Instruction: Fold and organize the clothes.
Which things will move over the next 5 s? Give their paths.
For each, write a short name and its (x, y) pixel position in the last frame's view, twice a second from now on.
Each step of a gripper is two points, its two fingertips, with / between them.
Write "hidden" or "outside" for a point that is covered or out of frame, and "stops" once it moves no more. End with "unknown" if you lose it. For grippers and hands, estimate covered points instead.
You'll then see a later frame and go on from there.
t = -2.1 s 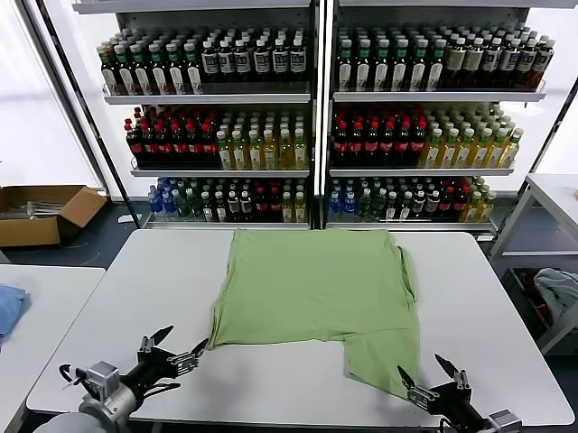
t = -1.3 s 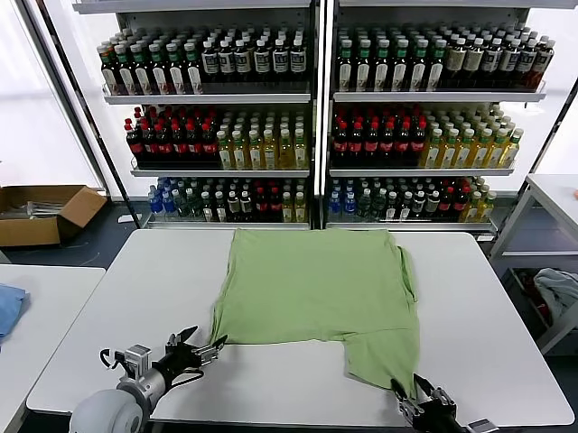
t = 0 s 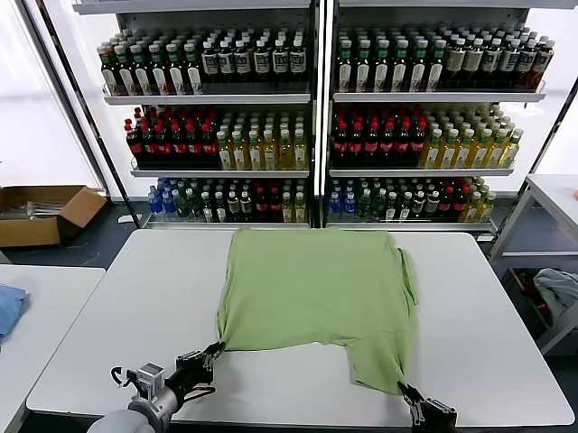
green shirt: (322, 297) (315, 308) (311, 316) (309, 307) (311, 294) (312, 290) (311, 290) (311, 290) (311, 290) (308, 300) (303, 318)
robot's left gripper: (223, 345)/(224, 346) (209, 349)/(210, 350) (198, 361)/(200, 362) (198, 334)/(200, 335) (213, 313)/(214, 313) (216, 292)/(219, 292) (191, 290)/(210, 293) (195, 309)/(225, 314) (209, 319)/(222, 321) (210, 324)/(212, 324) (195, 345)/(196, 346)
robot's right gripper: (398, 387)/(395, 387) (399, 401)/(396, 402) (395, 392)/(392, 393) (402, 336)/(399, 336) (410, 288)/(408, 288) (399, 282)/(394, 283) (422, 289)/(398, 292) (421, 321)/(390, 327) (406, 334)/(396, 336) (402, 342)/(400, 342) (406, 368)/(403, 369)

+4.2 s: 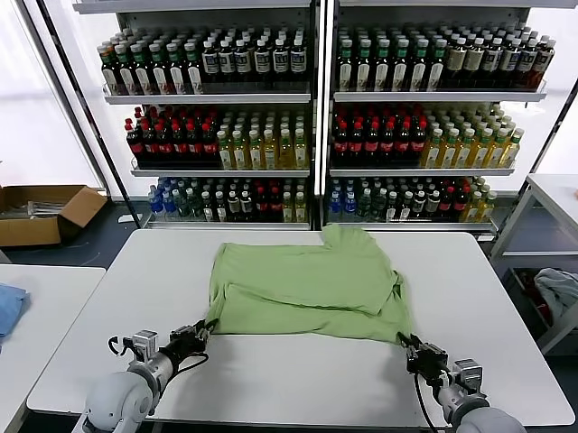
green shirt: (311, 290) (306, 308) (302, 326) (298, 336) (295, 345) (294, 350) stops
robot's left gripper: (212, 321)/(218, 322) (205, 331)/(207, 331) (189, 356)/(191, 357) (175, 383)/(177, 383) (160, 381)/(175, 384) (146, 335)/(181, 343) (168, 299)/(199, 307) (176, 287)/(204, 293) (182, 289)/(208, 295) (195, 295)/(205, 297) (198, 298)/(201, 298)
robot's right gripper: (403, 337)/(400, 337) (403, 349)/(401, 350) (406, 381)/(404, 381) (409, 399)/(406, 400) (416, 381)/(396, 387) (413, 312)/(381, 323) (386, 265)/(359, 273) (365, 249)/(341, 257) (358, 256)/(334, 264) (347, 264)/(336, 268) (344, 266)/(343, 266)

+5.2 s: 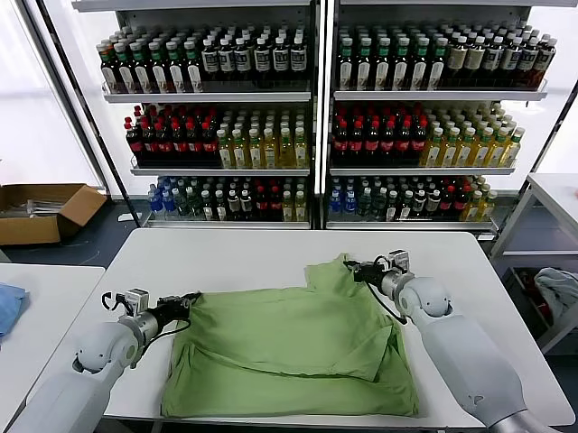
green shirt: (294, 349) (294, 347) (293, 351) (294, 358) (295, 365) (296, 372) (296, 372) (296, 372) (294, 371) (264, 364) (172, 341)
robot's left gripper: (199, 294)/(201, 294) (198, 281)/(200, 282) (193, 292)/(195, 293) (187, 323)/(189, 324) (179, 350)/(189, 354) (144, 338)/(178, 344) (161, 356)/(199, 357) (177, 371)/(205, 371) (195, 375)/(201, 376) (167, 346)/(170, 346) (80, 301)/(82, 302)
robot's right gripper: (347, 263)/(345, 264) (360, 262)/(358, 262) (373, 280)/(371, 281) (386, 326)/(384, 327) (413, 335)/(402, 338) (491, 308)/(457, 309) (516, 307)/(478, 306) (520, 304)/(481, 303) (516, 302)/(478, 302) (511, 300)/(473, 300) (501, 304)/(463, 305)

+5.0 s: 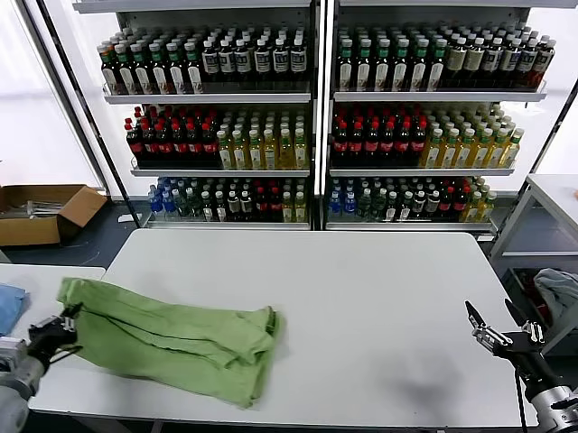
green shirt: (172, 341) (153, 336) (185, 343) (186, 344) (188, 345) (188, 345) (188, 345) (187, 345) (186, 345) (158, 337) (81, 321)
robot's left gripper: (80, 301)/(82, 302) (79, 282)/(82, 282) (161, 295)/(163, 295) (210, 322)/(214, 322) (233, 331)/(256, 334) (192, 309)/(227, 309) (136, 319)/(170, 317) (140, 331)/(170, 327) (159, 334)/(169, 332) (126, 318)/(128, 318) (28, 289)/(31, 288)
robot's right gripper: (501, 304)/(463, 305) (495, 310)/(458, 311) (495, 312)/(457, 312) (495, 313)/(457, 313) (490, 314)/(453, 314) (489, 315)/(452, 316) (486, 315)/(449, 316) (485, 314)/(448, 315) stops

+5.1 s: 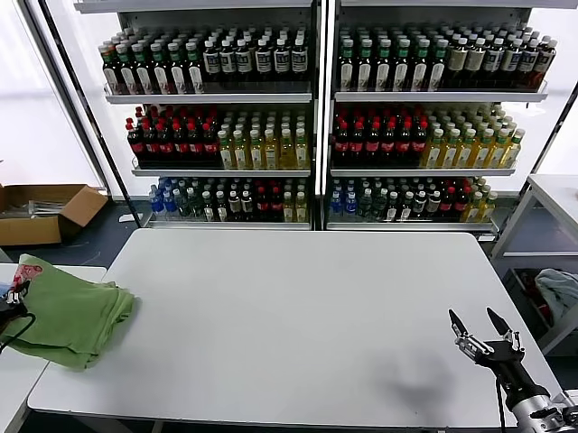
green shirt: (65, 318) (91, 315) (162, 323) (196, 326) (230, 330) (236, 330) (235, 330) (234, 330) (275, 331) (303, 330) (309, 329)
robot's left gripper: (23, 283)/(26, 282) (78, 283)/(81, 282) (198, 301)/(201, 300) (263, 309)/(265, 308) (272, 300)/(287, 293) (191, 289)/(223, 283) (161, 296)/(197, 293) (153, 300)/(190, 297) (155, 302)/(192, 299) stops
robot's right gripper: (484, 312)/(448, 312) (489, 308)/(452, 308) (492, 311)/(454, 311) (486, 312)/(448, 313) (442, 313)/(409, 315) (347, 322)/(318, 330) (289, 330)/(267, 340) (270, 330)/(264, 333) (308, 329)/(306, 331) (362, 316)/(350, 324) (370, 295)/(340, 308)

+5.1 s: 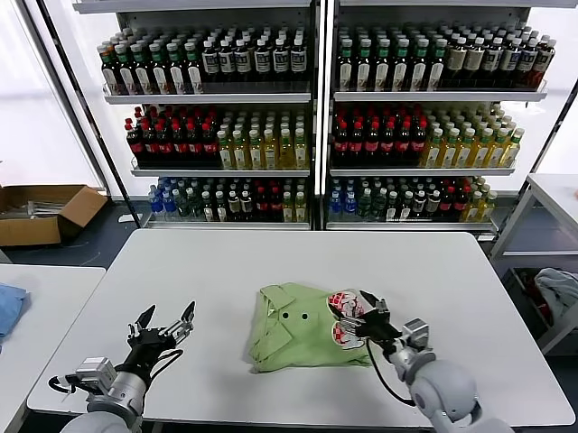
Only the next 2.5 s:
robot's right gripper: (361, 295)/(331, 307) (333, 303)/(303, 314) (331, 293)/(300, 304) (396, 271)/(361, 278) (456, 295)/(418, 299) (463, 306)/(424, 310)

